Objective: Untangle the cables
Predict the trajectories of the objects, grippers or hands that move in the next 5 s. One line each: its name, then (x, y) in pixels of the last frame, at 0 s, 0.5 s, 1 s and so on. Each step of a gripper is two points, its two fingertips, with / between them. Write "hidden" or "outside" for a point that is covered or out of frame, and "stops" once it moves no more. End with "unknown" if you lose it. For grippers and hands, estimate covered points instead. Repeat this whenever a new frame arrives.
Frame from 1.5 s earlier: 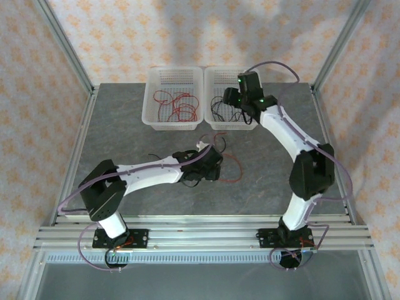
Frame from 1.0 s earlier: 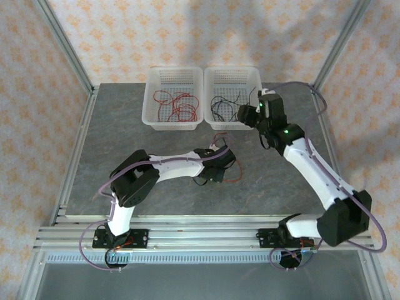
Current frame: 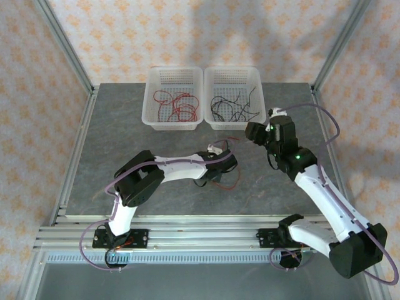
red cable: (223, 163) (214, 162) (206, 162) (199, 161) (200, 162) (200, 163) (200, 163) (201, 160) (201, 141) (193, 124) (188, 91)
robot's left gripper: (207, 170)/(207, 170) (202, 145)/(202, 145) (202, 128)/(202, 128) (189, 141)/(197, 142) (202, 159)/(213, 160) (204, 158)/(214, 158) (207, 158)/(215, 158) (209, 157)/(209, 157) (216, 112)/(216, 112) (197, 65)/(197, 65) (182, 29)/(182, 29)
robot's right gripper: (251, 125)/(263, 128) (249, 133)/(261, 137) (246, 139)/(258, 143) (244, 141)/(256, 145) (244, 143)/(256, 146) (245, 142)/(257, 146) (245, 142)/(257, 146) (245, 143)/(257, 147) (244, 146)/(255, 150) (242, 149)/(253, 153) (237, 151)/(247, 155)

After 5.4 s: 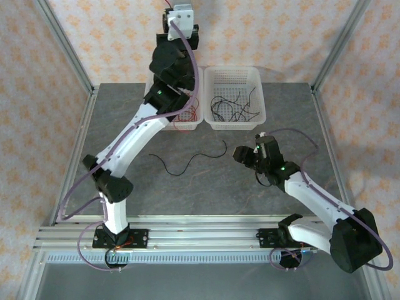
red cable: (182, 78) (187, 78) (176, 66) (167, 82) (166, 95) (169, 100) stops
robot's left gripper: (170, 11)/(170, 11) (182, 10)/(182, 10) outside (169, 42)/(169, 42) (178, 66)/(178, 66) (181, 98)/(181, 98) (178, 92)/(193, 90) (169, 74)/(190, 70) (154, 90)/(177, 88) (152, 96)/(175, 95) (151, 103)/(173, 102)
robot's right gripper: (237, 152)/(247, 156) (236, 150)/(247, 154) (234, 151)/(245, 155) (233, 152)/(244, 156) (227, 154)/(238, 158) (228, 156)/(239, 159) (217, 154)/(229, 156) (193, 158)/(205, 160) (186, 159)/(197, 163) (194, 162)/(196, 162) (197, 162)/(197, 162)

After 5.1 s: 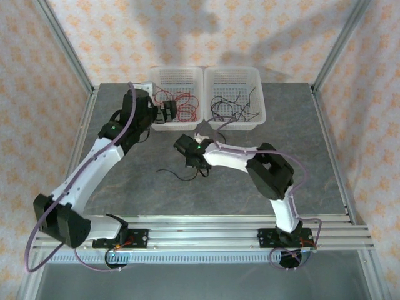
black cable: (194, 161) (191, 136) (209, 102) (227, 69) (230, 81) (230, 101) (232, 103) stops
robot's left gripper: (148, 105)/(171, 104) (141, 110)/(164, 107) (133, 111)/(157, 108) (133, 120)/(156, 117) (132, 121)/(155, 118) (133, 121)/(156, 118) (132, 125)/(155, 121) (129, 135)/(151, 129) (103, 152)/(126, 141) (99, 160)/(121, 149) (102, 144)/(124, 135)
robot's right gripper: (199, 161)/(199, 161) (197, 123)/(197, 123) (212, 79)/(212, 79) (225, 60)/(225, 60) (230, 84)/(230, 84) (232, 101)/(232, 101) (228, 101)/(236, 103) (228, 76)/(249, 82) (258, 110)/(281, 116) (281, 152)/(302, 162) (275, 139)/(295, 146)

